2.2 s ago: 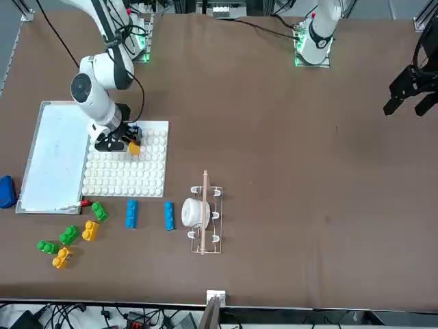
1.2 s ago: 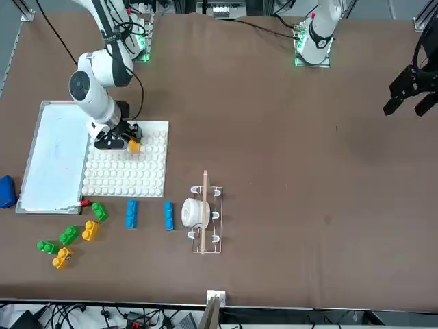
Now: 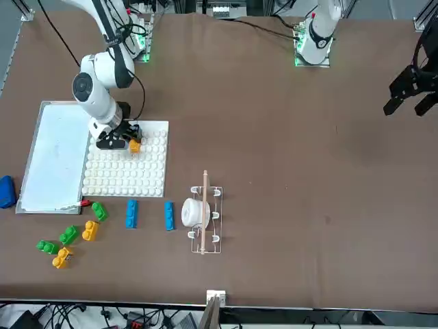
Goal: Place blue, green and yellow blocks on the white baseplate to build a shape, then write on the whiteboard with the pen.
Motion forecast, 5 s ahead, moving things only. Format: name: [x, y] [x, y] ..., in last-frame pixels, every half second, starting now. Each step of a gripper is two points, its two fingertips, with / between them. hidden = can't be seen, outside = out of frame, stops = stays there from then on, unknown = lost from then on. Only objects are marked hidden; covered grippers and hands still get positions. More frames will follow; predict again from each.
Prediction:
left gripper: [129, 141]/[140, 141] [130, 141]/[141, 142] [130, 141]/[141, 142] [130, 142]/[142, 143] [130, 142]/[142, 142] [129, 141]/[143, 141] [129, 141]/[144, 141] [128, 141]/[144, 141] [125, 141]/[142, 141] [118, 152]/[137, 152] [114, 166]/[133, 167]

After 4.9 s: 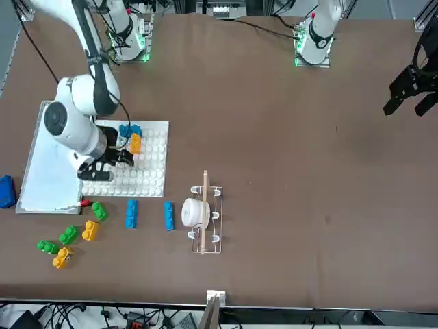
left gripper: [113, 163]/[133, 164] [115, 176]/[134, 177] [118, 190]/[136, 190] [120, 203]/[138, 203] [122, 208]/[139, 208] [123, 211]/[140, 212] [124, 212]/[140, 212] [124, 212]/[140, 212] [124, 212]/[140, 212] [124, 212]/[139, 212] [124, 211]/[136, 211]

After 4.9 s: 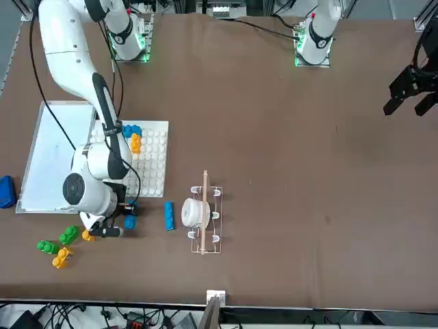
long blue block: [131, 215] [128, 211] [124, 198] [120, 177] [127, 167] [129, 158] stops
left gripper: [125, 212]/[137, 212] [122, 208]/[134, 208] [118, 196]/[130, 194] [114, 175]/[126, 170] [121, 171]/[129, 160] [125, 163]/[129, 151] stops

